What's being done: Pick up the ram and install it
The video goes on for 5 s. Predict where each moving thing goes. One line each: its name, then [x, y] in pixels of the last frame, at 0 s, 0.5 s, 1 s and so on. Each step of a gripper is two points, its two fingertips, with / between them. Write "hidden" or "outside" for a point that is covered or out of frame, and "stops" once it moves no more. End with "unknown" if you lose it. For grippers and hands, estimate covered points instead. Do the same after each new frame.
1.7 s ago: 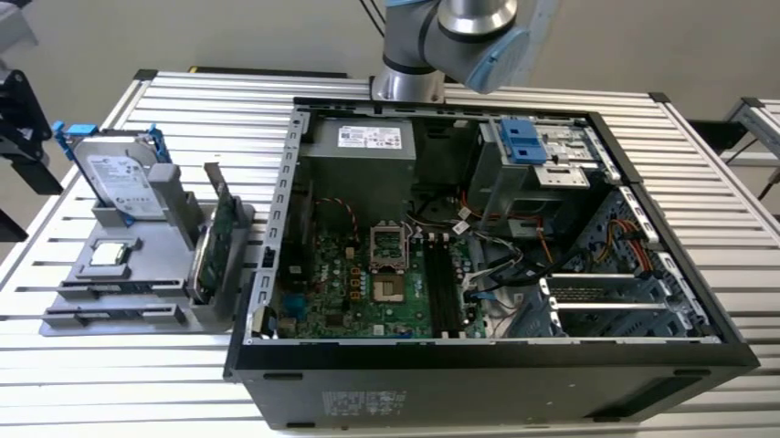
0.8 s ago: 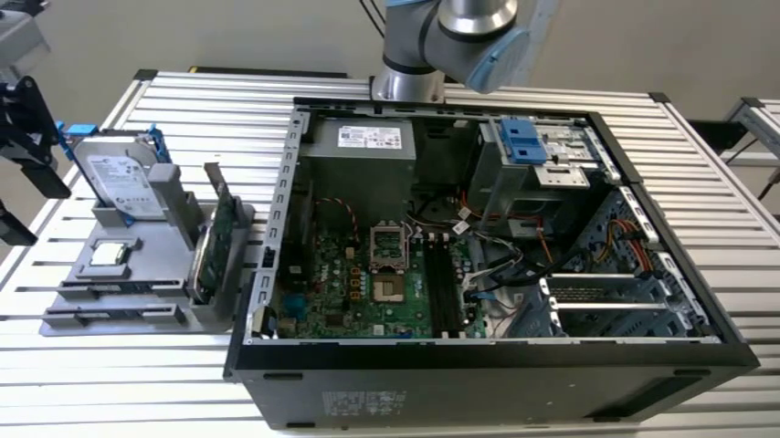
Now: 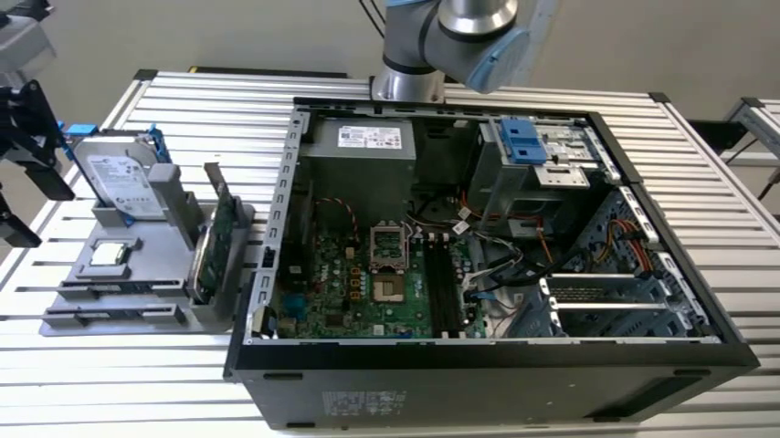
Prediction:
gripper: [8, 255]/[63, 180] [10, 256]/[65, 181] [12, 258]/[67, 183] [16, 260]/[69, 186] [19, 263]/[72, 189] [22, 266]/[74, 192] [26, 270]/[76, 196] [28, 273]/[78, 199] [31, 276]/[80, 203] [34, 279]/[83, 206] [38, 282]/[85, 209]

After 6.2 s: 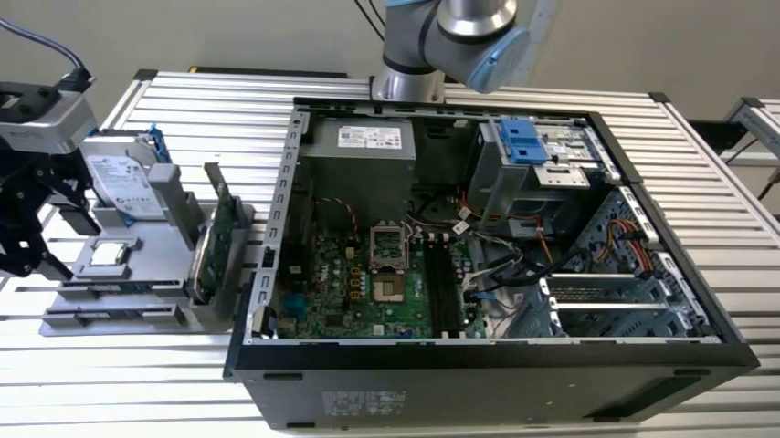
gripper: [44, 289]/[90, 217] [45, 290]/[91, 218] [45, 290]/[91, 218] [46, 292]/[92, 220] [49, 294]/[94, 222] [50, 296]/[95, 225] [52, 298]/[96, 227] [54, 300]/[97, 229] [56, 302]/[99, 231] [58, 304]/[101, 233] [61, 306]/[103, 236]

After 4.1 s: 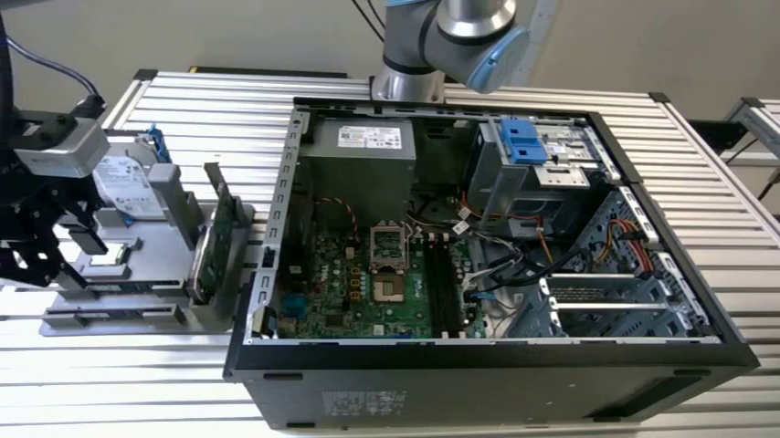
gripper: [56, 302]/[100, 231] [59, 304]/[101, 234] [61, 307]/[103, 236] [63, 309]/[105, 239] [64, 312]/[106, 243] [65, 313]/[106, 244] [66, 314]/[107, 245] [69, 317]/[109, 248] [72, 320]/[111, 251] [75, 322]/[113, 254] [77, 325]/[115, 256]

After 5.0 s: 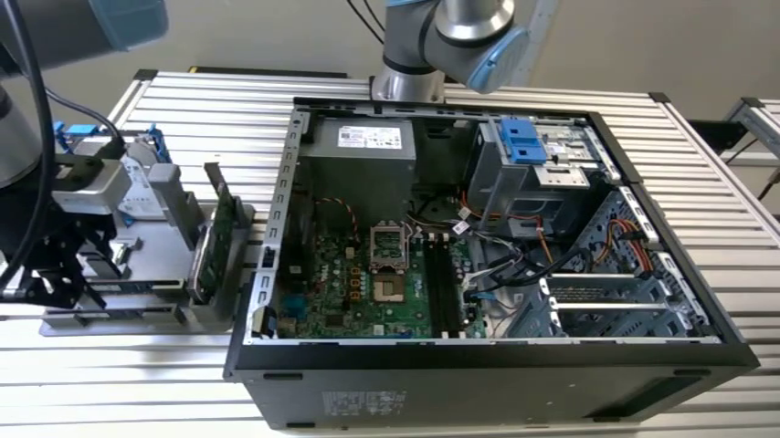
gripper: [77, 325]/[115, 256] [80, 327]/[117, 259] [83, 330]/[119, 262] [86, 332]/[121, 265] [89, 335]/[123, 268] [90, 337]/[124, 270] [90, 339]/[123, 272] [90, 341]/[123, 274] stops

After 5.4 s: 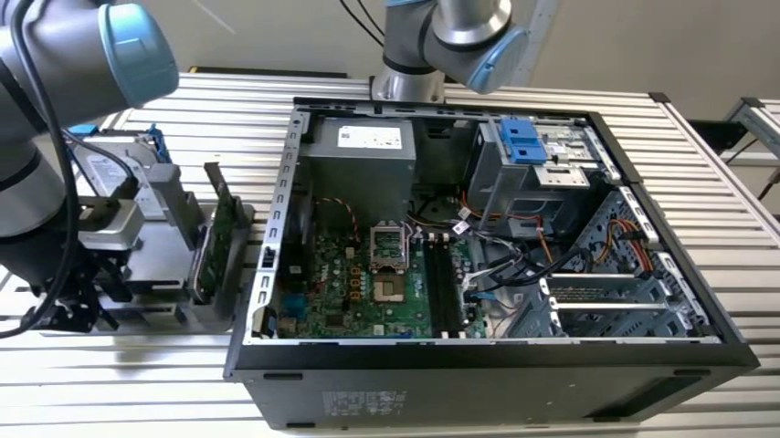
gripper: [93, 346]/[126, 281] [93, 347]/[126, 282] [92, 349]/[125, 283] [92, 349]/[125, 283] [115, 320]/[115, 320] [115, 320]/[115, 320] [115, 320]/[115, 320] [115, 321]/[115, 321] [115, 320]/[115, 320] stops

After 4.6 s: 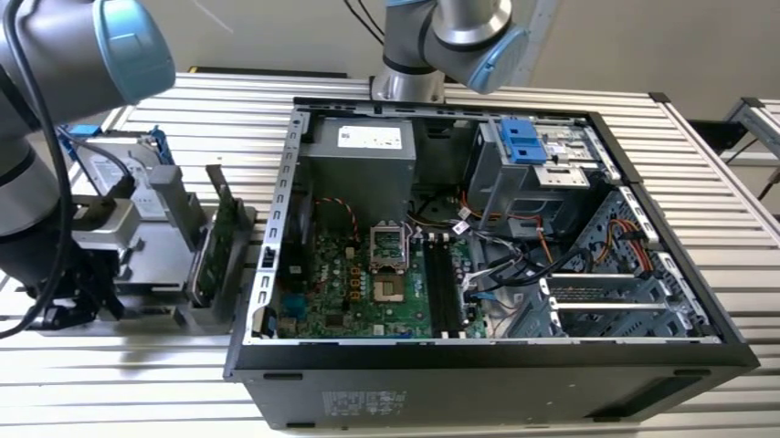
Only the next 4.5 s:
RAM stick: [107, 314] [106, 311] [103, 309] [101, 307] [99, 305] [97, 304] [95, 302] [94, 301] stops
gripper: [112, 318]/[112, 318] [110, 316]/[110, 316] [108, 313]/[108, 313] [106, 311]/[106, 311] [104, 309]/[104, 309] [102, 308]/[102, 308] [101, 307]/[101, 307] stops

